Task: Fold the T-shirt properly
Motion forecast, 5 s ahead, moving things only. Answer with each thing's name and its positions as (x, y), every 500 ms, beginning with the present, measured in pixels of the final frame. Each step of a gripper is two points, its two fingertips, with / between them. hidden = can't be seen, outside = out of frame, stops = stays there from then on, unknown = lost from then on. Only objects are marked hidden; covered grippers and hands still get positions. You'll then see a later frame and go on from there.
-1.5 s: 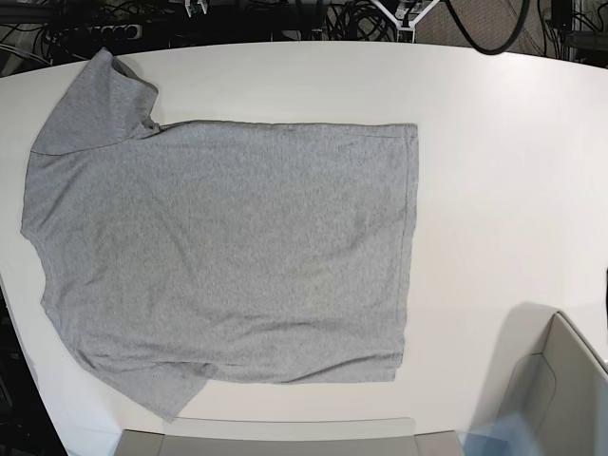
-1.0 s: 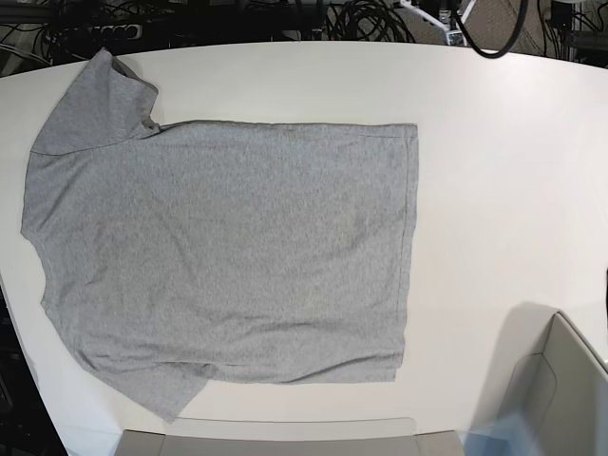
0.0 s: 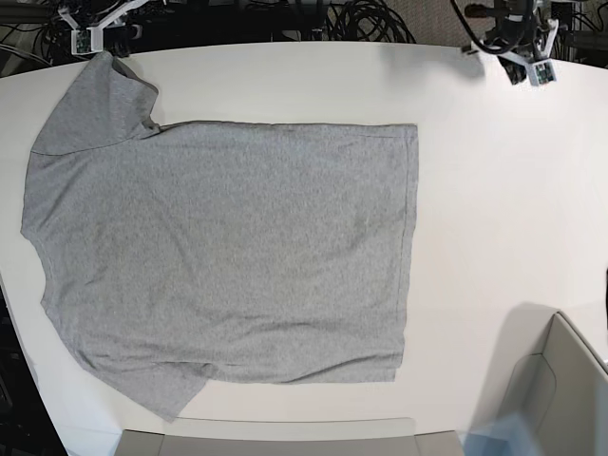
robot's left gripper: (510, 75)/(506, 76) (467, 157)/(463, 156) (463, 196)/(459, 194) (477, 276)/(472, 275) (493, 325)/(488, 327) (337, 352)/(330, 349) (272, 314)/(266, 308) (377, 351)/(369, 351) (360, 353)/(353, 355) (271, 354)/(263, 351) (289, 373)/(281, 371)
robot's right gripper: (118, 56)/(118, 56) (118, 106)/(118, 106) (127, 127)/(118, 126) (137, 128)/(124, 127) (132, 128)/(120, 128) (132, 128)/(119, 128) (91, 140)/(80, 138) (98, 136)/(87, 135) stops

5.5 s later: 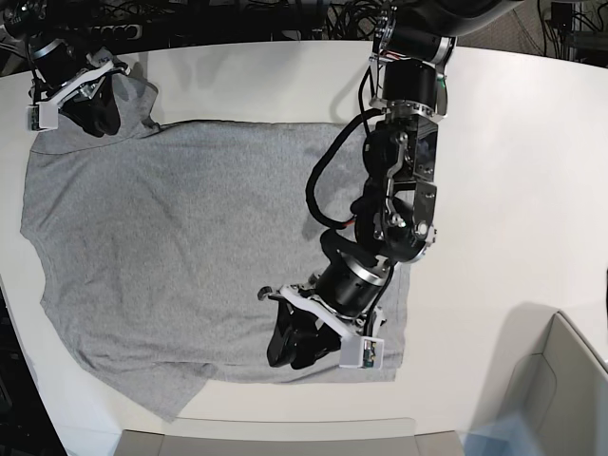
robot's left gripper: (285, 357)/(265, 353) (317, 319)/(298, 313) (345, 265)/(327, 258) (348, 255)/(330, 248) (362, 238)/(345, 232) (426, 194)/(414, 197) (430, 139)/(419, 145) (407, 131)/(396, 136) (407, 136)/(396, 142) (399, 139)/(398, 140) (413, 132)/(412, 133)
robot's right gripper: (108, 133)/(97, 134) (69, 121)/(59, 119) (63, 86)/(55, 82) (70, 85)/(64, 79) (84, 99)/(78, 94) (84, 99)/(77, 94) (83, 95)/(76, 91) (80, 96)/(73, 92) (93, 107)/(86, 103) (89, 107)/(87, 106) (87, 98)/(86, 98)

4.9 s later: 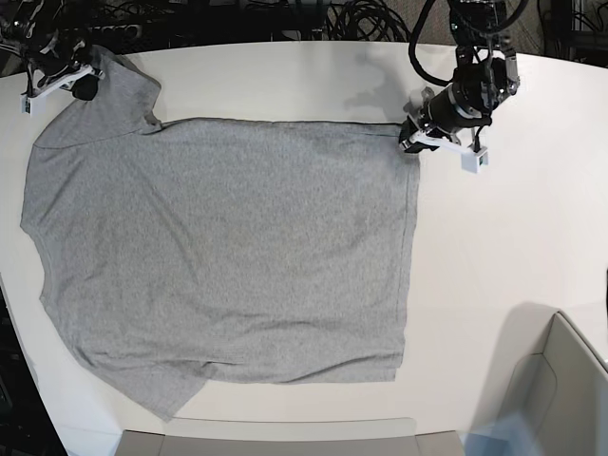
grey T-shirt: (215, 242) (245, 222) (263, 209) (270, 208) (275, 211) (280, 214) (283, 220) (284, 228) (285, 235) stops
robot's left gripper: (404, 136)/(403, 137) (439, 113)/(438, 114) (479, 82)/(478, 83) (493, 88)/(492, 89) (497, 82)/(496, 83) (493, 117)/(492, 118) (502, 168)/(501, 169) (488, 190)/(487, 191) (484, 198)/(483, 199) (482, 210)/(481, 211) (484, 210)/(480, 213)
robot's right gripper: (88, 98)/(87, 97) (77, 101)/(76, 101) (92, 97)/(91, 97) (106, 87)/(105, 87) (113, 85)/(112, 85) (116, 119)/(114, 119) (132, 139)/(131, 139) (124, 173)/(123, 174) (119, 197)/(118, 197) (125, 212)/(124, 212) (133, 236)/(121, 237)

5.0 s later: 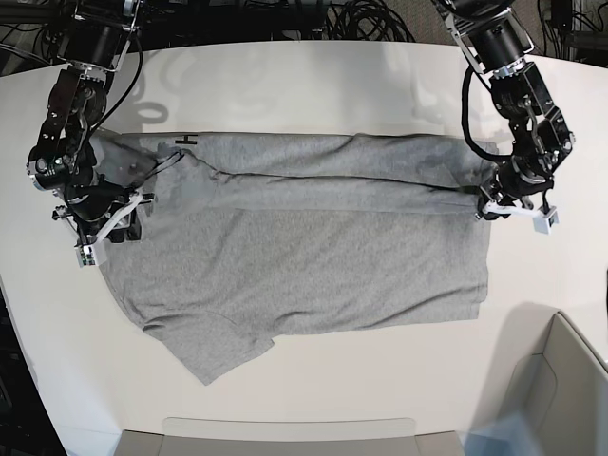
robot's left gripper: (484, 210)/(480, 213) (496, 227)/(492, 230) (502, 202)/(497, 205) (498, 194)/(493, 196) (498, 194)/(493, 196) (489, 190)/(481, 195) (499, 160)/(492, 166) (485, 159)/(478, 164) (473, 161)/(465, 165) (470, 161)/(469, 162) (485, 145)/(484, 146)
robot's right gripper: (133, 236)/(121, 237) (103, 253)/(86, 252) (72, 191)/(56, 189) (70, 135)/(57, 130) (97, 149)/(85, 144) (98, 155)/(86, 150) (95, 154)/(84, 148) (95, 153)/(84, 148) (95, 154)/(83, 149) (98, 153)/(96, 152) (92, 137)/(91, 137)

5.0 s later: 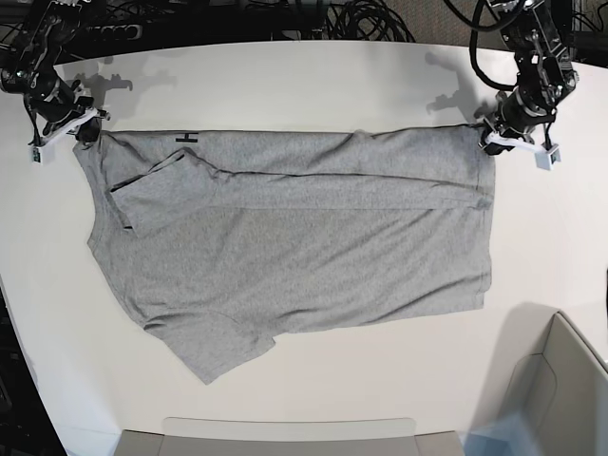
grey T-shirt: (284, 234) (285, 209) (286, 189) (289, 186) (294, 181) (295, 181) (295, 181) (295, 181) (296, 180) (303, 173) (303, 172)
robot's left gripper: (485, 145)/(484, 146) (500, 119)/(499, 120) (501, 97)/(500, 98) (502, 91)/(500, 92) (509, 90)/(508, 90) (517, 104)/(512, 106) (523, 153)/(523, 153) (491, 202)/(491, 202) (477, 194)/(477, 195) stops
robot's right gripper: (92, 137)/(91, 137) (82, 117)/(81, 116) (73, 96)/(71, 95) (75, 91)/(73, 91) (86, 90)/(84, 90) (89, 100)/(76, 100) (83, 178)/(68, 178) (143, 273)/(129, 274) (146, 238)/(133, 238) (153, 187)/(139, 189) (153, 293)/(139, 294)

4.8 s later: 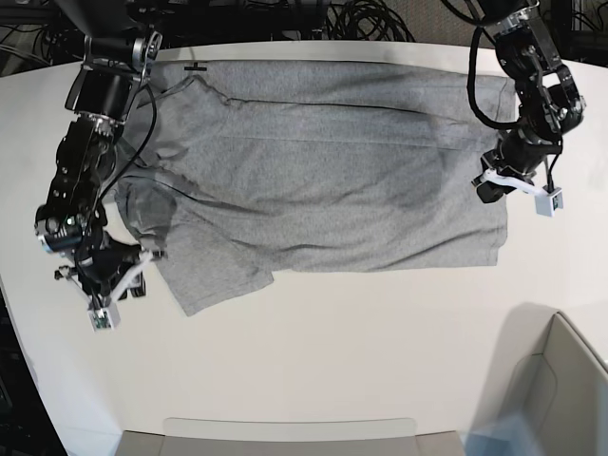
robot's left gripper: (479, 193)/(479, 193) (478, 193)/(478, 193) (480, 199)/(480, 199) (514, 242)/(508, 247) (493, 252)/(486, 255) (491, 251)/(484, 254) (480, 252)/(472, 254) (478, 255)/(477, 255) (486, 281)/(485, 281) (491, 273)/(489, 273) (494, 274)/(485, 277)
robot's right gripper: (141, 279)/(126, 281) (162, 287)/(149, 286) (179, 278)/(166, 278) (202, 274)/(189, 275) stops

